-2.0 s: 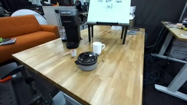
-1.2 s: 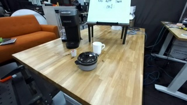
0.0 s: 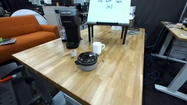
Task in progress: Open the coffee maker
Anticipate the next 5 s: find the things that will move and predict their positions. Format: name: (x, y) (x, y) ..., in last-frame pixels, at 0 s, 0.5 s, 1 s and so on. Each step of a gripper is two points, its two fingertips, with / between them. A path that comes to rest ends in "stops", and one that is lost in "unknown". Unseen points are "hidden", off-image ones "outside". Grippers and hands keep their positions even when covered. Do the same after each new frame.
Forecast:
black robot gripper: outside outside outside (63, 10)/(78, 11) (64, 10)/(77, 11) (65, 11)/(75, 14) (66, 11)/(74, 15) (65, 9)/(72, 15) (66, 8)/(72, 15) (65, 10)/(72, 17) (65, 11)/(73, 19)

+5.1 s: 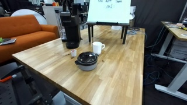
black robot gripper: (65, 11)/(73, 19) (65, 10)/(73, 18) (66, 11)/(72, 18) (68, 14)/(72, 20) (68, 16)/(72, 20) (69, 17)/(73, 21) (70, 18)/(73, 21) (70, 19)/(73, 21) (68, 21)/(71, 22) (67, 16)/(70, 17) (67, 15)/(69, 16)

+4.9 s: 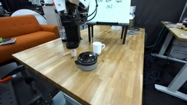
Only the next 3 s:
black coffee maker lid: (68, 12) (68, 11) (68, 7) stops
black robot gripper: (67, 15)/(70, 16) (67, 13)/(69, 14) (65, 5)/(67, 5) (62, 4)/(64, 4) (60, 6)/(62, 6) outside outside

